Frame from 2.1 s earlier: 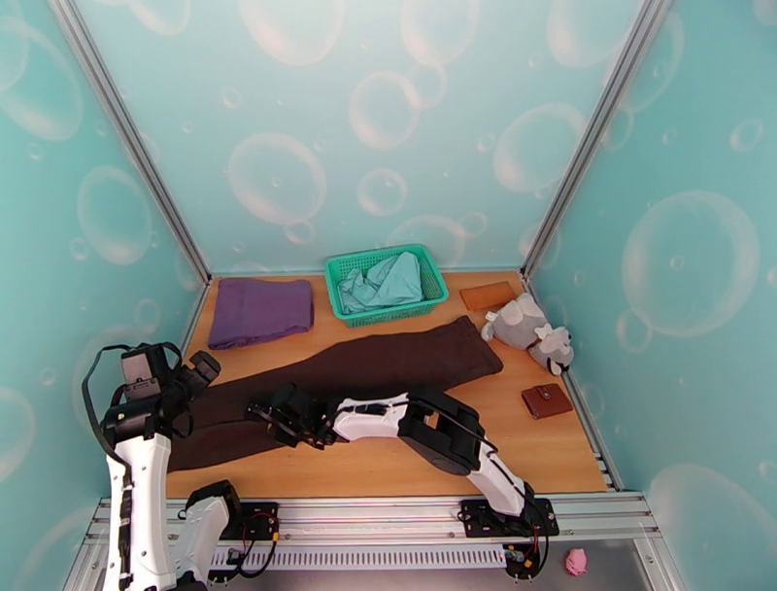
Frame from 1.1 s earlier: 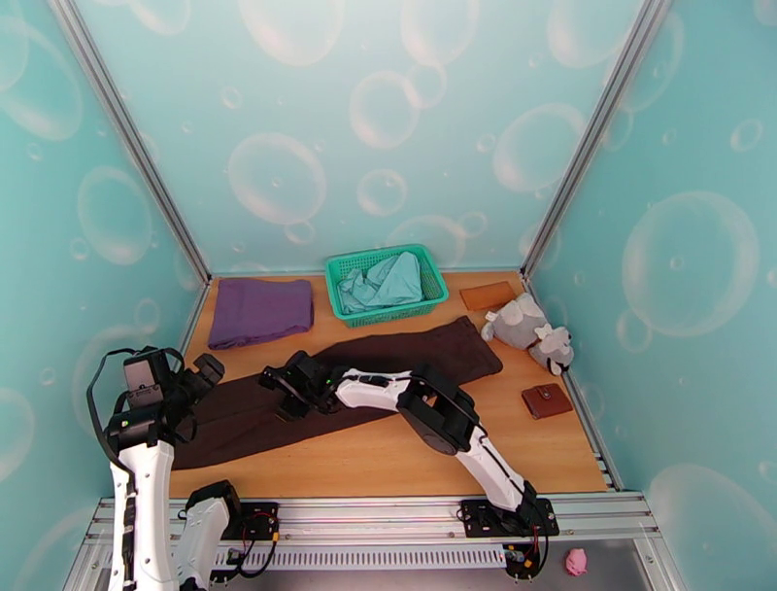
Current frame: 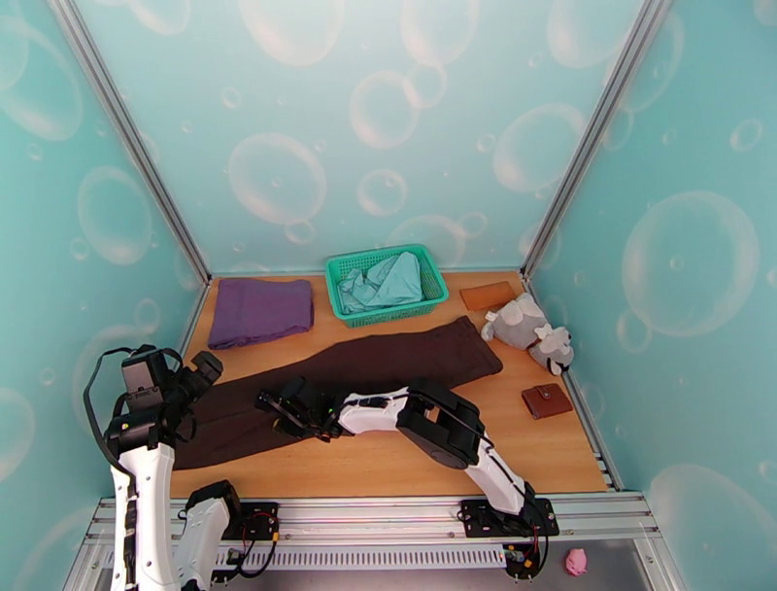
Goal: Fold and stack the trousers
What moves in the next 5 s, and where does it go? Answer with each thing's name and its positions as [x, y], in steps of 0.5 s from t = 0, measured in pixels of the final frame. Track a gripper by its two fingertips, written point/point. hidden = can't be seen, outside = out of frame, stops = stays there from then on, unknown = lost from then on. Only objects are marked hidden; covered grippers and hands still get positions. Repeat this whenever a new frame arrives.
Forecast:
dark brown trousers: [325, 392] [325, 392] [325, 392] [325, 392] [325, 392] [325, 392] [325, 389] [331, 380] [335, 378] stops
left gripper: [206, 353]/[222, 366] [208, 353]/[223, 366] [210, 355]/[226, 368] [212, 353]/[228, 367] [214, 352]/[230, 365] [216, 350]/[232, 364] [265, 353]/[274, 372] [309, 397]/[316, 413] [311, 398]/[316, 415] [302, 387]/[307, 404] [293, 376]/[297, 394]
right gripper: [274, 422]/[284, 434] [277, 420]/[285, 433] [276, 420]/[285, 433] [282, 425]/[292, 438] [289, 430]/[298, 443] [295, 435]/[305, 448] [322, 385]/[327, 399] [347, 356]/[350, 372] [355, 355]/[358, 371] [359, 359]/[362, 377] [363, 364]/[367, 382]

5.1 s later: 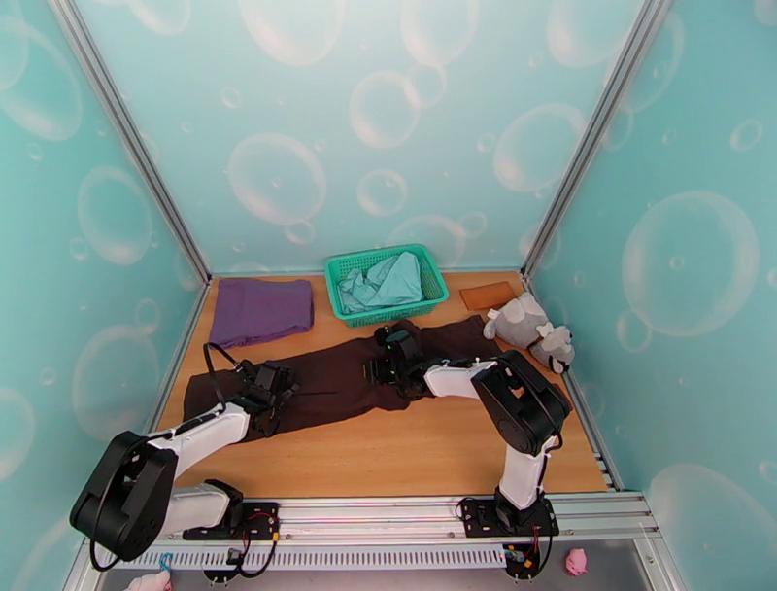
left gripper: [291, 373]/[295, 392] [301, 375]/[303, 394] [302, 400]/[299, 420] [293, 385]/[284, 415] [296, 383]/[287, 413] [295, 381]/[287, 411] [293, 382]/[284, 414] [287, 386]/[278, 416] [274, 398]/[268, 423] [265, 404]/[261, 426] [270, 372]/[272, 392]

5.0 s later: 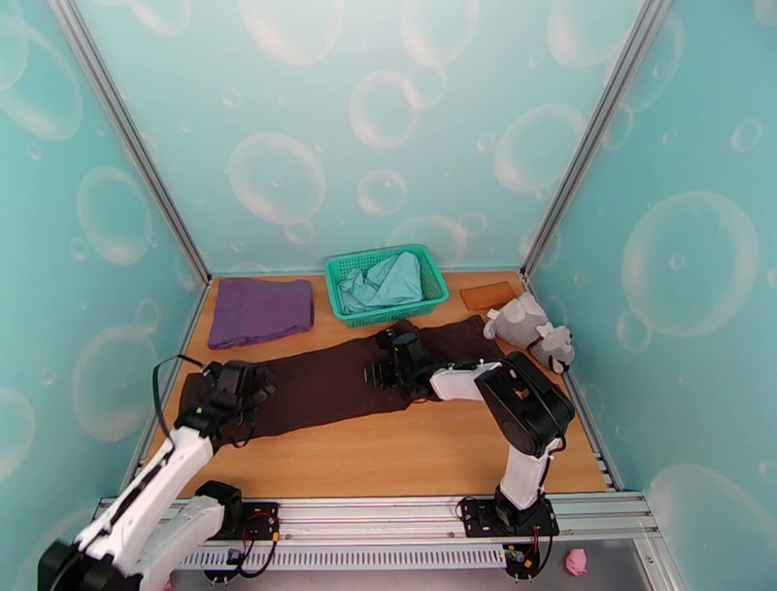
dark brown trousers: [340, 379] [342, 379] [358, 375] [364, 373] [364, 372] [364, 372] [363, 372] [361, 373] [353, 374] [340, 375] [327, 376]
left gripper: [270, 372]/[272, 392] [228, 386]/[218, 420] [233, 390]/[222, 422] [244, 402]/[234, 432] [239, 410]/[231, 437] [238, 412]/[229, 438] [235, 402]/[227, 430] [225, 387]/[213, 414] [211, 378]/[198, 403] [197, 374]/[188, 395] [183, 370]/[178, 387]
right gripper: [365, 367]/[369, 386] [378, 360]/[380, 377] [399, 344]/[401, 360] [404, 346]/[406, 361] [404, 347]/[405, 362] [403, 347]/[404, 362] [402, 347]/[404, 362] [395, 347]/[395, 364] [392, 346]/[391, 364] [395, 344]/[394, 361] [399, 342]/[396, 359]

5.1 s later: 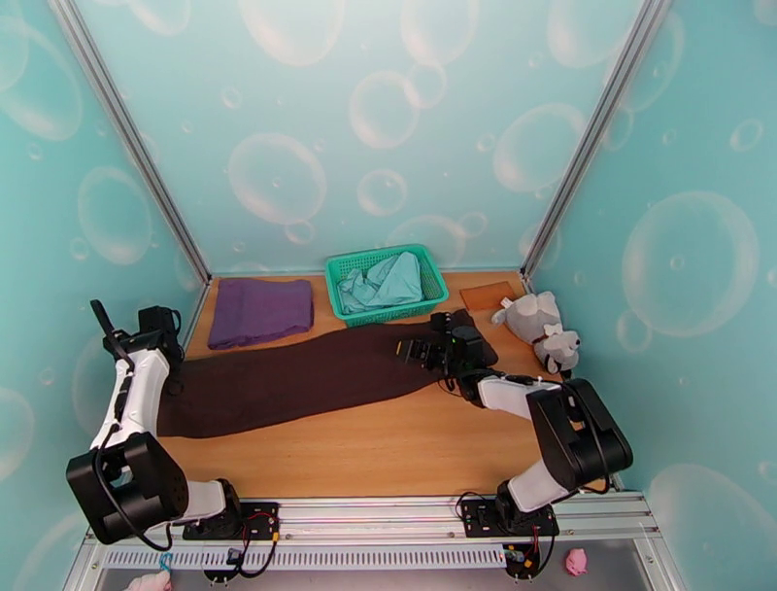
dark brown trousers: [324, 376] [329, 383] [336, 389] [352, 388] [358, 388] stops
left gripper: [180, 370]/[176, 386] [204, 365]/[200, 377] [239, 363]/[234, 373] [308, 370]/[301, 378] [337, 363]/[330, 373] [357, 354]/[354, 369] [355, 362]/[355, 381] [339, 382]/[341, 403] [335, 377]/[337, 398] [307, 366]/[311, 387] [279, 391]/[281, 407]
right gripper: [399, 342]/[397, 359] [406, 341]/[402, 357] [408, 344]/[405, 360] [397, 358]/[396, 376] [400, 357]/[398, 374] [401, 357]/[400, 374] [402, 356]/[401, 373] [402, 356]/[401, 373] [399, 357]/[398, 374] [391, 358]/[390, 377] [375, 362]/[376, 379]

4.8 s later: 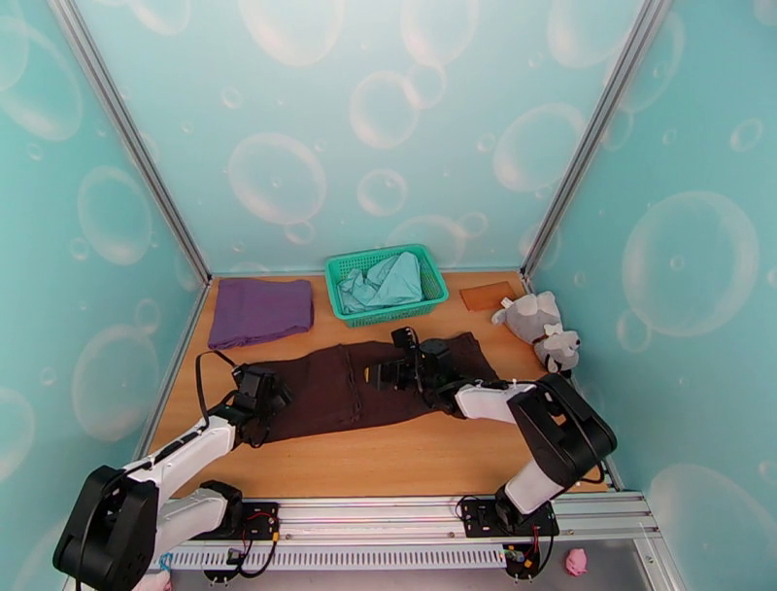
dark brown trousers: [363, 388] [362, 388] [362, 389] [362, 389] [362, 389] [362, 389] [362, 389] [356, 385] [326, 379] [298, 381] [287, 383]
left gripper: [284, 387]/[289, 403] [272, 396]/[270, 415] [291, 354]/[299, 371] [285, 362]/[289, 381] [285, 351]/[295, 371] [262, 384]/[257, 400] [262, 401]/[250, 419] [261, 387]/[253, 398] [240, 348]/[235, 356] [222, 335]/[218, 343] [218, 332]/[213, 340]
right gripper: [367, 367]/[368, 384] [388, 354]/[387, 371] [399, 337]/[397, 353] [427, 331]/[422, 347] [420, 328]/[416, 344] [403, 361]/[401, 378] [406, 358]/[404, 375] [419, 351]/[415, 367] [418, 353]/[414, 369] [393, 362]/[392, 378] [386, 368]/[387, 384]

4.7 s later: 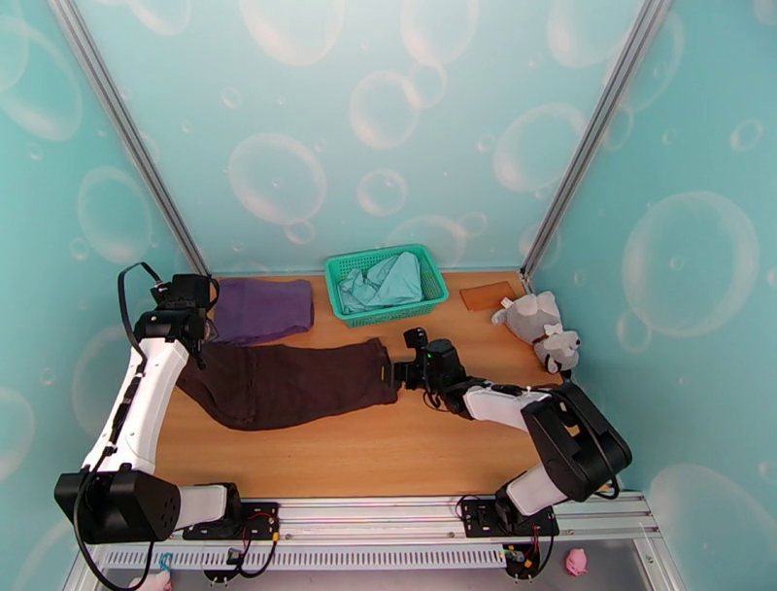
dark brown trousers: [287, 382] [288, 383] [289, 385] [297, 383] [303, 381] [294, 380] [286, 380] [294, 382] [308, 384] [316, 384] [321, 384]
left gripper: [215, 330]/[211, 338] [220, 333]/[215, 342] [225, 326]/[221, 335] [254, 322]/[252, 332] [275, 328]/[273, 338] [248, 326]/[246, 337] [222, 326]/[219, 337] [245, 331]/[242, 342] [305, 337]/[301, 348] [357, 355]/[352, 366] [375, 363]/[371, 373]
right gripper: [384, 366]/[384, 382] [387, 370]/[388, 386] [390, 383]/[392, 399] [389, 379]/[391, 394] [384, 373]/[386, 388] [385, 375]/[386, 390] [385, 375]/[386, 390] [387, 374]/[388, 390] [392, 373]/[393, 389] [385, 378]/[386, 394] [391, 377]/[393, 392]

